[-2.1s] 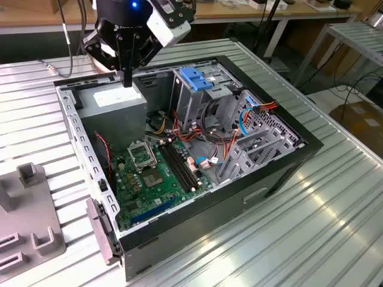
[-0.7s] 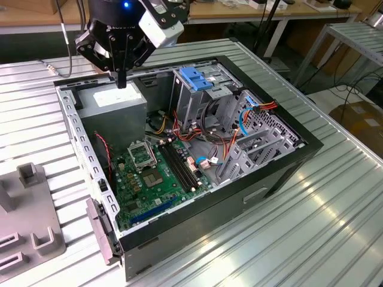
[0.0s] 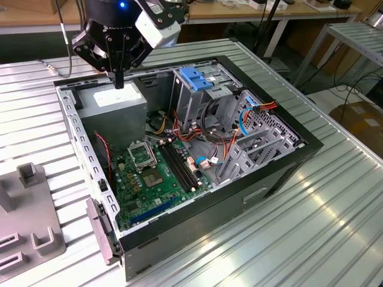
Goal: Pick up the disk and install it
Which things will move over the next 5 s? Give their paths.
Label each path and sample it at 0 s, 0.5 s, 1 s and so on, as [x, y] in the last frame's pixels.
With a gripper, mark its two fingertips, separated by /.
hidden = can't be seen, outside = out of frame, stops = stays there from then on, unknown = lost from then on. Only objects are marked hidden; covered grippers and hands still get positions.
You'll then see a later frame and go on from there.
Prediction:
gripper: [121, 87]/[121, 87] [119, 88]/[119, 88] [117, 88]/[117, 88] [115, 89]/[115, 89] [114, 89]/[114, 89] [111, 89]/[111, 89] [110, 90]/[110, 90] [107, 90]/[107, 90] [105, 91]/[105, 91] [102, 91]/[102, 91] [98, 92]/[98, 92]

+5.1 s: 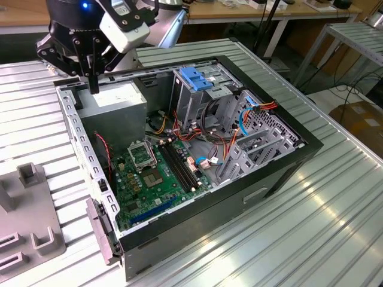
gripper: [97, 92]/[97, 92] [91, 94]/[91, 94] [84, 95]/[84, 95] [77, 97]/[77, 97] [69, 98]/[69, 98] [63, 100]/[63, 100] [58, 101]/[58, 101] [51, 102]/[51, 102] [46, 103]/[46, 103] [39, 105]/[39, 105] [33, 106]/[33, 106]

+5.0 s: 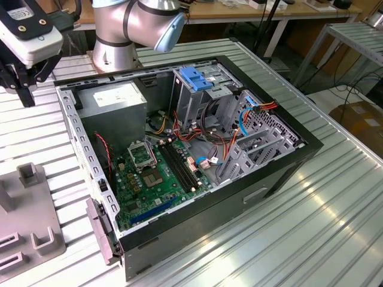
gripper: [33, 106]/[33, 106] [28, 107]/[28, 107] [21, 109]/[21, 109] [16, 110]/[16, 110] [9, 111]/[9, 111] [1, 113]/[1, 113] outside outside outside outside outside

